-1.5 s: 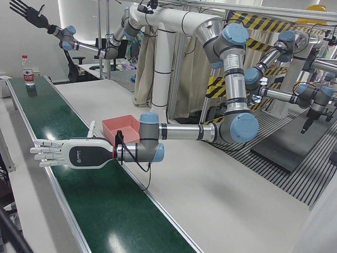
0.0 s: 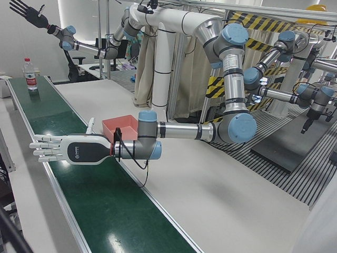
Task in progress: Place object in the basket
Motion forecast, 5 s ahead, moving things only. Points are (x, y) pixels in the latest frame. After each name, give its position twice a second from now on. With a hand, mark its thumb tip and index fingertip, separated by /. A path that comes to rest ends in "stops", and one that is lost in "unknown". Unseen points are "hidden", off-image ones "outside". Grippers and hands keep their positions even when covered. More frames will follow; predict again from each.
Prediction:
clear water bottle with red cap and label: (30, 75) (31, 77) (32, 78) (33, 79) (34, 81) (35, 82) (37, 84) (38, 85) (39, 87) (40, 88) (41, 90)

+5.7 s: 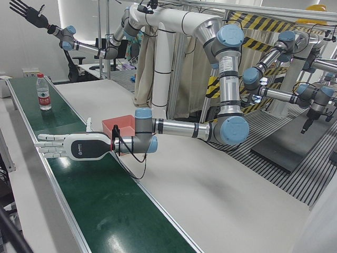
clear water bottle with red cap and label: (44, 92) (45, 94) (46, 96) (48, 98) (49, 100) (51, 103) (52, 105) (54, 107) (56, 110) (58, 112) (59, 115)
right robot hand (white): (90, 118)/(38, 137) (90, 118)/(38, 137) (90, 118)/(39, 137) (91, 119)/(39, 137) (90, 118)/(39, 136) (89, 117)/(39, 134) (89, 116)/(39, 132) (89, 116)/(40, 132) (89, 116)/(41, 132) (89, 115)/(41, 130) (88, 114)/(42, 128)

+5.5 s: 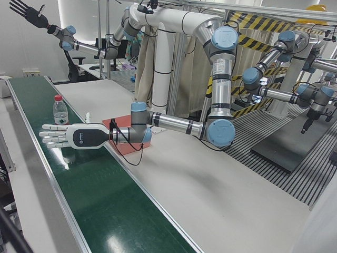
clear water bottle with red cap and label: (61, 117) (63, 120) (65, 123) (68, 126) (72, 128) (77, 129) (90, 117) (103, 105) (115, 96) (122, 96) (126, 103)
right robot hand (white): (88, 113)/(42, 126) (87, 112)/(42, 126) (85, 112)/(41, 126) (80, 113)/(44, 124) (72, 114)/(48, 121) (67, 114)/(54, 116) (81, 103)/(70, 104) (96, 92)/(86, 92) (109, 83)/(100, 82) (116, 84)/(107, 82) (122, 82)/(110, 82)

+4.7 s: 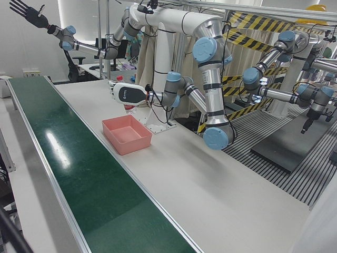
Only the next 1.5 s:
clear water bottle with red cap and label: (126, 96) (127, 109) (128, 122) (128, 134)
right robot hand (white): (120, 84)/(111, 82) (124, 79)/(109, 82) (127, 75)/(106, 81) (131, 71)/(104, 80)

